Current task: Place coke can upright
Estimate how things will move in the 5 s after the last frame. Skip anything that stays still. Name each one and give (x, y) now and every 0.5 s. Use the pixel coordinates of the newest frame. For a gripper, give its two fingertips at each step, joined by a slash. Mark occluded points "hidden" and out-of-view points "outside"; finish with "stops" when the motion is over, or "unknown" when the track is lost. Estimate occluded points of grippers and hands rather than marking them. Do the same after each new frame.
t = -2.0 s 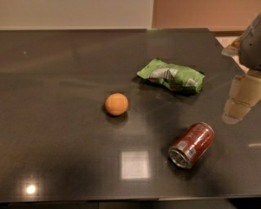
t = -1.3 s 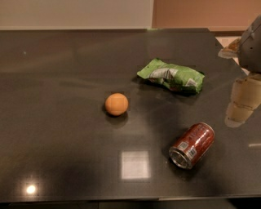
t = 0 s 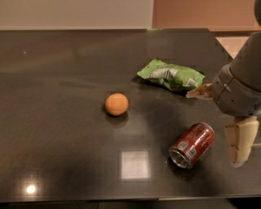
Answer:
red coke can: (192, 145) (192, 145) (192, 145) (192, 145) (192, 145) (190, 140) (190, 130) (188, 123) (185, 115) (183, 111) (181, 107)
robot gripper: (187, 96)/(235, 166) (180, 104)/(232, 172) (175, 110)/(229, 174) (170, 120)/(221, 171) (176, 136)/(205, 161) (176, 132)/(204, 156) (175, 121)/(204, 146) (172, 114)/(202, 138) (168, 108)/(199, 128) (165, 105)/(197, 124) (161, 101)/(194, 120)

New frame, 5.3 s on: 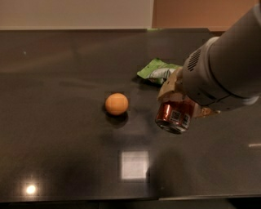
red coke can: (179, 104) (178, 99) (178, 93) (180, 93) (180, 94) (175, 96) (170, 96) (167, 96) (164, 98) (163, 101) (165, 102)
robot gripper: (159, 99)/(192, 117) (160, 96)/(190, 111) (161, 93)/(189, 106) (164, 92)/(188, 102) (166, 94)/(186, 98) (161, 97)/(179, 96) (156, 99)/(172, 95) (154, 101)/(168, 95) (152, 104)/(165, 96) (152, 106)/(164, 98) (154, 108)/(166, 99)

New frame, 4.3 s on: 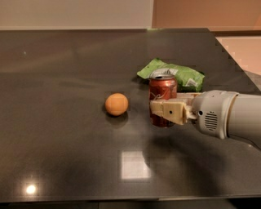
red coke can: (163, 100) (164, 101) (166, 103) (168, 104) (169, 109) (171, 114) (173, 118) (175, 121) (176, 122) (176, 124) (177, 126)
robot gripper: (151, 106)/(164, 97) (153, 107)/(166, 98) (155, 108)/(168, 99) (157, 110)/(170, 101) (159, 116)/(171, 103) (161, 122)/(173, 107) (163, 127)/(176, 110) (164, 130)/(178, 113) (165, 132)/(179, 115) (165, 134)/(179, 117) (165, 136)/(180, 119)

